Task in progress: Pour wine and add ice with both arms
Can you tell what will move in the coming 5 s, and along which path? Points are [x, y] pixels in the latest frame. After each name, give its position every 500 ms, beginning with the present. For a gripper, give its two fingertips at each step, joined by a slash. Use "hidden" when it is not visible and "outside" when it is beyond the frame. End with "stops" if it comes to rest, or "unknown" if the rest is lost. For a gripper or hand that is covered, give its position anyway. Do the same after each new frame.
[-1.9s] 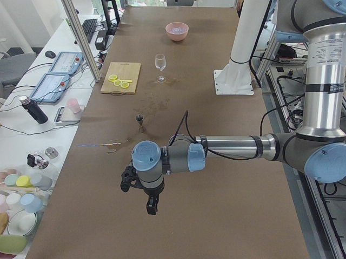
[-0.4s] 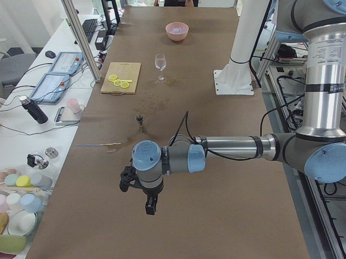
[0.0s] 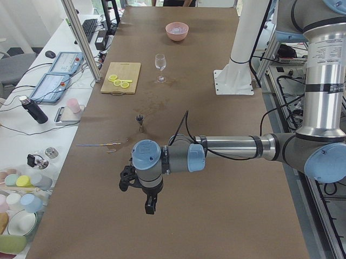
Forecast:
robot's left gripper: [153, 210]/[158, 188] [153, 209]/[157, 188] [151, 207]/[156, 185] [139, 189]/[147, 169] [129, 162]/[139, 146] [137, 135]/[143, 120] [146, 122]/[148, 109] [152, 119]/[153, 106] [157, 123]/[156, 111] [155, 124]/[154, 113] [153, 126]/[152, 116]

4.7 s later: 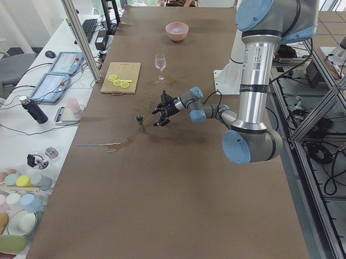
steel jigger: [141, 124] [141, 124] [141, 124] [141, 124] [141, 124] [141, 124] [141, 124] [140, 123] [140, 122] [139, 114] [137, 97]
robot's left gripper: [154, 125]/[153, 114] [153, 127]/[151, 116] [149, 128]/[147, 118] [143, 127]/[141, 117] [139, 130]/[137, 120] [139, 132]/[137, 122] [139, 132]/[136, 122] [138, 132]/[136, 123] [137, 130]/[135, 124] [134, 123]/[133, 120] [133, 101]/[132, 98]

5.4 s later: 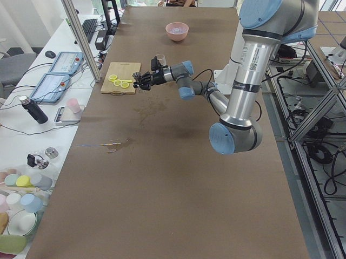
steel jigger: [138, 81] [148, 72] [156, 65] [162, 61] [168, 56] [169, 54] [169, 52] stops
robot's left gripper: [134, 86]/[134, 84] [141, 78]/[142, 76] [151, 69]/[152, 67] [161, 65]/[162, 63] [165, 61]/[166, 59] [166, 57]/[167, 56] [165, 57]/[167, 55] [165, 56]/[167, 55] [165, 58]/[166, 57] stops

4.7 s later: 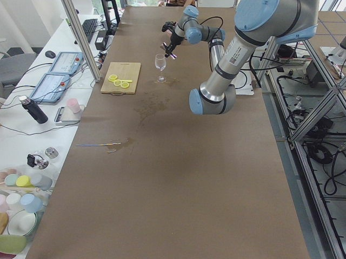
steel jigger: [169, 51] [168, 51] [168, 51] [168, 50] [168, 49] [168, 48] [168, 46] [168, 48] [168, 50] [165, 54] [160, 62]
robot's left gripper: [166, 57]/[167, 56] [166, 59]/[167, 58] [165, 58]/[167, 57] [166, 57]/[167, 57] [166, 56]/[168, 56] [166, 54]/[168, 54] [166, 54]/[168, 54] [167, 53]/[168, 53] [166, 54]/[168, 54] [166, 58]/[167, 57] [158, 67]/[159, 66]

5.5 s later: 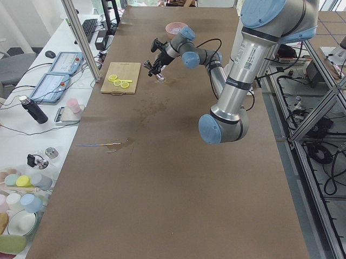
steel jigger: [154, 71] [155, 78] [157, 85] [160, 90] [163, 95] [167, 99] [167, 100] [168, 102] stops
robot's left gripper: [149, 77]/[149, 75] [150, 87]/[149, 85] [154, 93]/[153, 90] [155, 97]/[155, 95] [159, 101]/[159, 98] [162, 103]/[161, 101] [163, 104]/[162, 101] [163, 104]/[162, 102] [163, 106]/[162, 102] [165, 106]/[163, 98] [166, 103]/[165, 93]

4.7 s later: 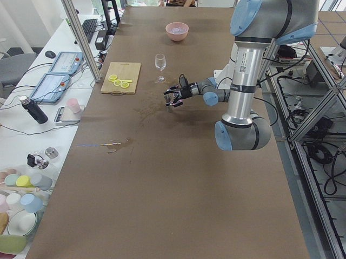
robot's left gripper: [165, 105]/[164, 95] [167, 102]/[165, 91] [168, 90]/[167, 79] [166, 85]/[166, 74] [158, 86]/[159, 75] [152, 89]/[152, 78] [149, 92]/[150, 81] stops
robot's right gripper: [175, 3]/outside [175, 3]/outside [174, 2]/outside [168, 1]/outside [171, 5]/[169, 2] [175, 15]/[172, 11] [177, 23]/[174, 19] [178, 30]/[175, 25] [178, 32]/[175, 27] stops

